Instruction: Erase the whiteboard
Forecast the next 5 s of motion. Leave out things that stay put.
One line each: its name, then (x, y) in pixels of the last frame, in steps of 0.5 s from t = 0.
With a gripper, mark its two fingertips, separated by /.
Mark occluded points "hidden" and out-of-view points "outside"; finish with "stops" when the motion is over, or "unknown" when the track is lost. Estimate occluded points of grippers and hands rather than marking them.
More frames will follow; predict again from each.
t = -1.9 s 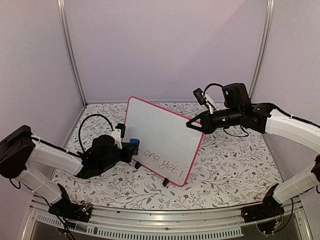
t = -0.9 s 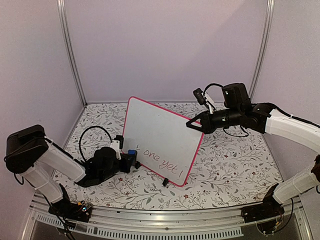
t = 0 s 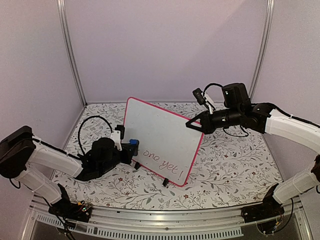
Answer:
blue eraser: (134, 148) (134, 154) (134, 159) (135, 157) (135, 158) (134, 162) (139, 154) (141, 155) (142, 160) stops
robot's left gripper: (132, 146)/(135, 146) (134, 153)/(136, 153) (131, 162)/(134, 162) (135, 152)/(138, 153) (134, 152)/(137, 153) (132, 160)/(135, 161) (138, 150)/(141, 151) (140, 152)/(143, 153) (141, 159)/(144, 160) (142, 162)/(144, 163) (141, 162)/(144, 163)

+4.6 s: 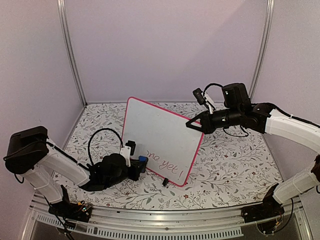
blue eraser: (142, 164) (142, 162) (142, 153) (143, 155) (143, 164) (144, 158) (146, 152) (145, 158) (145, 165) (145, 155) (147, 150)
robot's left gripper: (142, 162)/(144, 163) (141, 160)/(144, 161) (140, 151)/(143, 152) (142, 154)/(145, 155) (142, 162)/(145, 163) (141, 157)/(144, 158) (144, 147)/(147, 148) (145, 155)/(148, 156) (143, 164)/(146, 165) (142, 157)/(145, 158) (146, 148)/(149, 149)

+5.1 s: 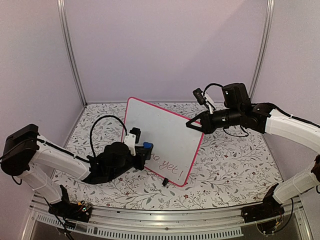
blue eraser: (147, 151) (148, 157) (147, 164) (146, 169) (144, 167) (143, 159) (146, 160) (148, 160) (150, 160) (149, 165) (147, 170)
robot's left gripper: (146, 149)/(149, 150) (147, 155)/(150, 156) (145, 163)/(148, 164) (144, 170)/(147, 171) (142, 171)/(145, 173) (141, 154)/(144, 156) (144, 156)/(147, 157) (147, 151)/(150, 152) (148, 153)/(151, 154) (147, 165)/(150, 166) (147, 171)/(150, 172)

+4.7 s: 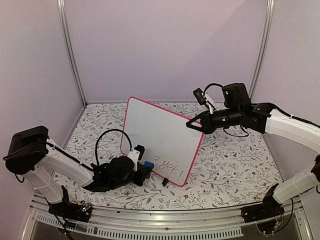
blue eraser: (148, 170) (147, 170) (149, 158) (150, 163) (150, 166) (151, 163) (154, 156) (152, 164) (149, 168) (154, 161) (155, 162)
robot's left gripper: (147, 168)/(150, 169) (145, 168)/(148, 169) (147, 155)/(150, 157) (149, 159)/(152, 160) (148, 168)/(151, 170) (150, 157)/(153, 158) (153, 153)/(156, 154) (150, 161)/(153, 162) (147, 171)/(150, 172) (154, 155)/(157, 157) (154, 157)/(157, 159)

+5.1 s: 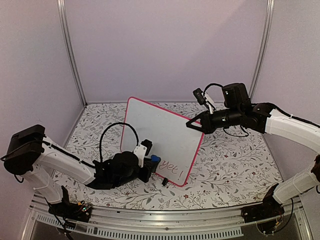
pink-framed whiteboard: (160, 140) (160, 140) (159, 140) (155, 140) stops
blue eraser: (154, 164) (152, 170) (148, 173) (147, 162) (151, 163) (154, 163) (154, 164) (154, 168) (151, 173) (151, 173) (153, 168)
robot's left gripper: (152, 161)/(155, 163) (150, 168)/(153, 170) (147, 172)/(149, 173) (145, 160)/(148, 162) (152, 161)/(155, 163) (154, 161)/(157, 163) (154, 162)/(157, 163) (153, 165)/(156, 166) (150, 172)/(153, 173) (149, 169)/(152, 171) (152, 163)/(155, 164)
robot's right gripper: (187, 125)/(187, 125) (187, 125)/(187, 125) (186, 125)/(187, 125) (182, 123)/(182, 123) stops

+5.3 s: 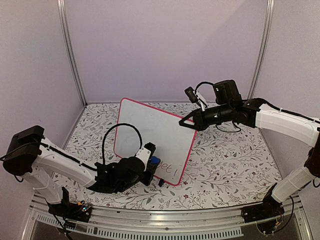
blue eraser: (154, 164) (154, 168) (152, 174) (150, 176) (152, 172) (157, 164) (158, 162) (154, 172) (152, 176) (155, 172) (159, 165)
robot's left gripper: (152, 163)/(156, 164) (152, 166)/(155, 168) (150, 172)/(153, 174) (148, 175)/(151, 177) (151, 170)/(154, 172) (155, 163)/(158, 166) (157, 159)/(160, 161) (152, 169)/(155, 171) (150, 174)/(153, 176) (155, 169)/(158, 171) (158, 163)/(161, 165)

